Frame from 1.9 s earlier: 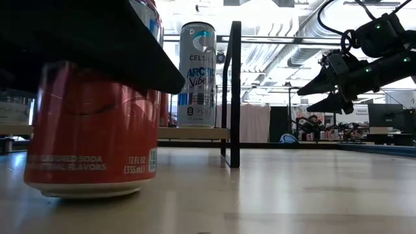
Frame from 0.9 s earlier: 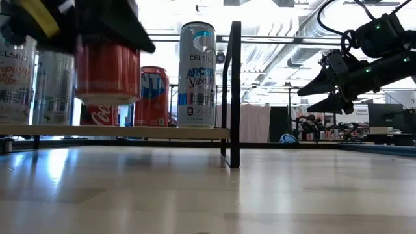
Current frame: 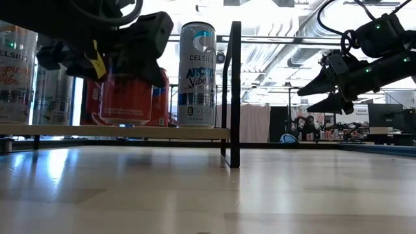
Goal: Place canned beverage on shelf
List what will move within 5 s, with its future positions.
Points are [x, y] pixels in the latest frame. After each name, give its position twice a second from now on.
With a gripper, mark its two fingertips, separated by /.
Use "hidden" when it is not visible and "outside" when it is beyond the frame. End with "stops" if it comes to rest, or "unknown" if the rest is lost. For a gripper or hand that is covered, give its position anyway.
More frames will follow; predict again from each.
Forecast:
red Fanta can: [128, 80] [130, 82] [133, 83] [136, 83] [140, 83] stops
robot's left gripper: [132, 86]/[161, 83] [134, 90]/[164, 88] [130, 91]/[160, 90] [134, 91]/[166, 88] [134, 84]/[169, 79] [121, 76]/[156, 69] [120, 70]/[155, 59] [107, 10]/outside [126, 24]/[152, 8] [134, 44]/[157, 31] [141, 58]/[163, 46]

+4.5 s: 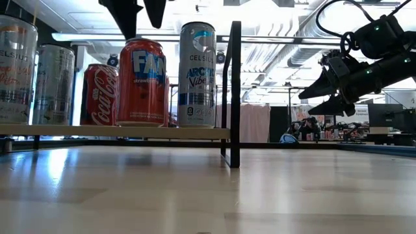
red Fanta can: [142, 83] [142, 83] [142, 83] [143, 83] [141, 83] [137, 84] [138, 85] [136, 85] [135, 85] stops
robot's left gripper: [134, 44]/[157, 31] [141, 58]/[163, 46] [140, 57]/[159, 48] [141, 62]/[156, 55] [140, 62]/[144, 56] [145, 64]/[138, 58] [148, 64]/[135, 58] [146, 66]/[133, 59] [148, 68]/[132, 59] [149, 63]/[133, 52] [139, 45]/[121, 32]

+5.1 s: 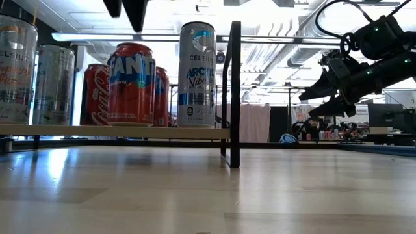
robot's left gripper: [140, 36]/[122, 23] outside outside outside outside outside outside outside outside [2, 83]/outside [17, 84]/outside

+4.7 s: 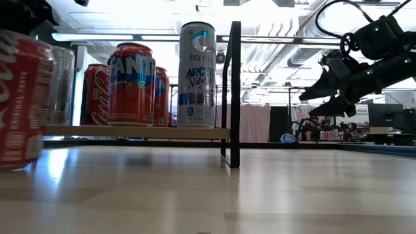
red Coca-Cola can: [10, 99] [11, 99] [11, 99] [9, 98] [7, 97] [5, 96] [5, 96] [9, 97] [26, 100] [44, 103] [65, 105]
robot's left gripper: [16, 85]/outside [13, 84]/outside [7, 61]/outside outside outside outside outside outside outside/[28, 107] [10, 120]/[62, 109] [56, 109]/[94, 100]

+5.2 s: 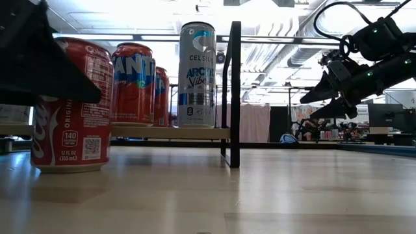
red Coca-Cola can: [73, 105] [85, 105] [87, 105] [86, 105] [86, 102] [77, 85] [69, 69] [54, 56] [51, 44] [60, 53] [58, 65]
robot's left gripper: [65, 107]/[103, 101] [81, 96]/[115, 89] [98, 99]/[134, 94] [101, 106]/[140, 106] [103, 102]/[134, 97] [101, 90]/[133, 82] [94, 79]/[128, 64] [81, 70]/[115, 56] [73, 60]/[107, 45] [81, 60]/[112, 50] [71, 73]/[103, 64]

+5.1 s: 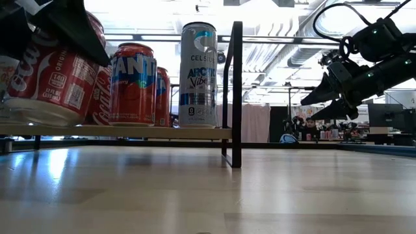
red Coca-Cola can: [57, 67] [62, 66] [65, 67] [66, 70] [69, 67] [77, 71] [76, 73] [72, 74] [68, 75] [65, 75] [64, 76]
robot's left gripper: [70, 73]/[102, 65] [67, 63]/[100, 54] [69, 77]/[105, 70] [73, 77]/[109, 71] [74, 73]/[109, 66] [78, 75]/[115, 70] [74, 75]/[112, 70] [70, 80]/[109, 76] [62, 87]/[104, 86] [55, 91]/[99, 92] [55, 91]/[98, 94]

